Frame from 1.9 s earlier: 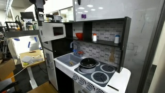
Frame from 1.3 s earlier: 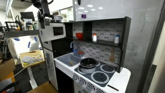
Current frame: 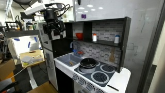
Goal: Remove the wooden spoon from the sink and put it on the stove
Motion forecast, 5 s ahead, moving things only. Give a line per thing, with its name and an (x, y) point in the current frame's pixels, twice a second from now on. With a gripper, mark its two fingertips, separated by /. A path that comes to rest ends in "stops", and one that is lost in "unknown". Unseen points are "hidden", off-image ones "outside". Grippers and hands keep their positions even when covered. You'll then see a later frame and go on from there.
black robot gripper: (51, 40)/(62, 38) (53, 41)/(64, 39) (54, 41)/(67, 40) (56, 42)/(69, 41) (57, 45)/(71, 43) (59, 50)/(72, 47) (59, 51)/(73, 48) (61, 52)/(74, 49) (64, 54)/(75, 52) (67, 56)/(77, 53) (68, 58)/(77, 55)

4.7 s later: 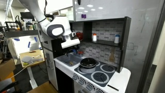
black robot gripper: (68, 57)/(77, 54) (68, 58)/(77, 56) (68, 59)/(77, 57) (69, 60)/(76, 58) (69, 62)/(75, 60) (69, 64)/(75, 61) (70, 65)/(75, 63) (70, 65)/(75, 63) (70, 66)/(75, 64) (72, 65)/(73, 65) (72, 65)/(74, 64)

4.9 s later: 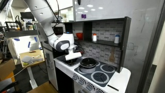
wooden spoon: (72, 64) (73, 64) (72, 62) (70, 60) (68, 57) (68, 54) (68, 52) (67, 52) (70, 56) (72, 59) (71, 59)
black robot gripper: (72, 65)/(73, 65) (72, 64)/(74, 63) (71, 62)/(73, 61) (69, 59)/(71, 59) (67, 57)/(69, 56) (67, 54)/(69, 54) (68, 52)/(70, 51) (69, 52)/(69, 50) (73, 55)/(71, 53) (75, 58)/(73, 56) (74, 58)/(73, 56)

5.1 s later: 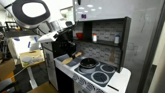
wooden spoon: (71, 58) (71, 58) (71, 58) (77, 59) (84, 60) (91, 63) (96, 68) (99, 73) (100, 76) (99, 77) (99, 78)
black robot gripper: (74, 58)/(72, 56) (74, 58)/(72, 56) (74, 58)/(72, 56) (81, 58)/(79, 56) (88, 59)/(86, 57) (94, 62)/(92, 60) (100, 67)/(98, 65) (102, 72)/(100, 70) (102, 74)/(100, 73) (102, 76)/(100, 74) (103, 77)/(99, 75)

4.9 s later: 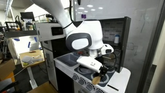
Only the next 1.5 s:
black robot gripper: (102, 76)/(100, 75) (106, 77)/(96, 73) (106, 72)/(94, 68) (104, 66)/(92, 62)

